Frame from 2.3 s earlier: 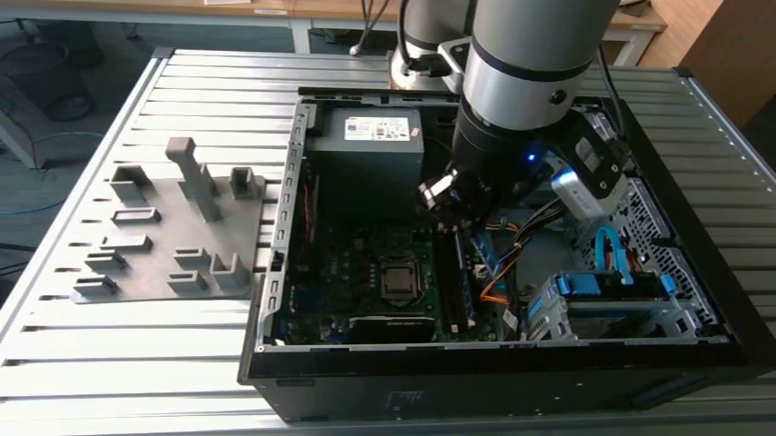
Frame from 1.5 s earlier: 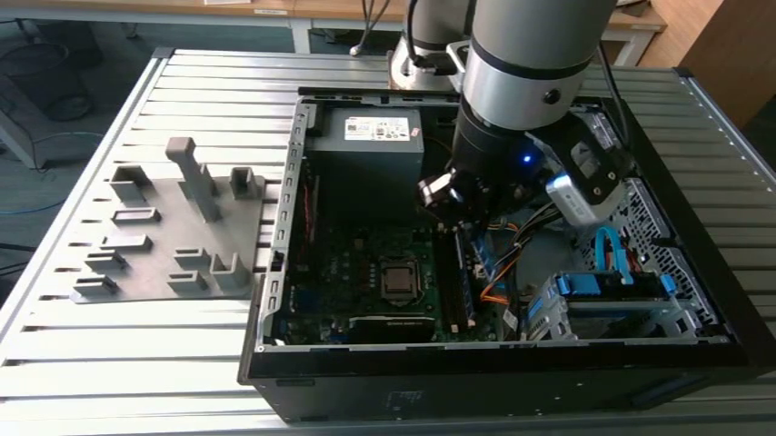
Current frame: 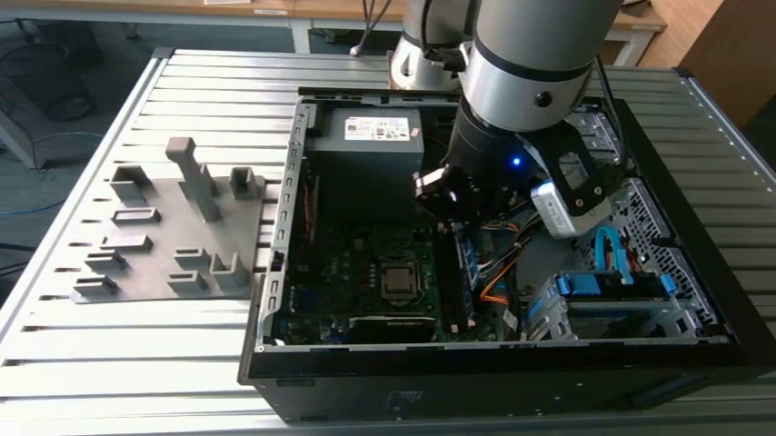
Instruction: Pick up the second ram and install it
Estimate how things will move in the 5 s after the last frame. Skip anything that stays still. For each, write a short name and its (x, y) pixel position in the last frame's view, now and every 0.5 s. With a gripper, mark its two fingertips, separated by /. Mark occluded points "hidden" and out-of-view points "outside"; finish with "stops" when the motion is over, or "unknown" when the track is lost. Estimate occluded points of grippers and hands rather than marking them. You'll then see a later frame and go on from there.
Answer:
blue RAM stick: (463, 235) (462, 237) (462, 239) (462, 240) (462, 241) (462, 243) (462, 245) stops

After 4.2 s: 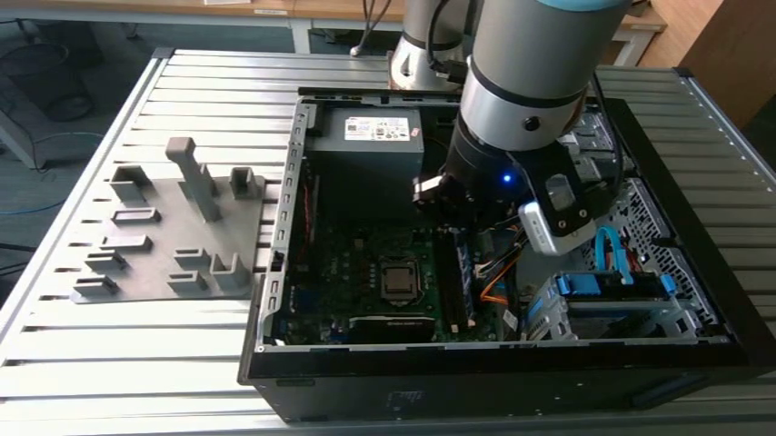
blue RAM stick: (462, 248) (462, 249) (462, 251) (462, 253) (461, 254) (461, 256) (461, 258) (461, 260) (460, 265) (459, 270) (458, 273)
gripper: (465, 239)/(461, 239) (464, 240)/(461, 240) (464, 242)/(461, 242) (463, 243)/(460, 243) (463, 244)/(460, 244) (462, 246)/(459, 246) (462, 248)/(459, 247) (461, 250)/(458, 250) (461, 257)/(458, 257) (460, 263)/(456, 262) (458, 266)/(455, 266)

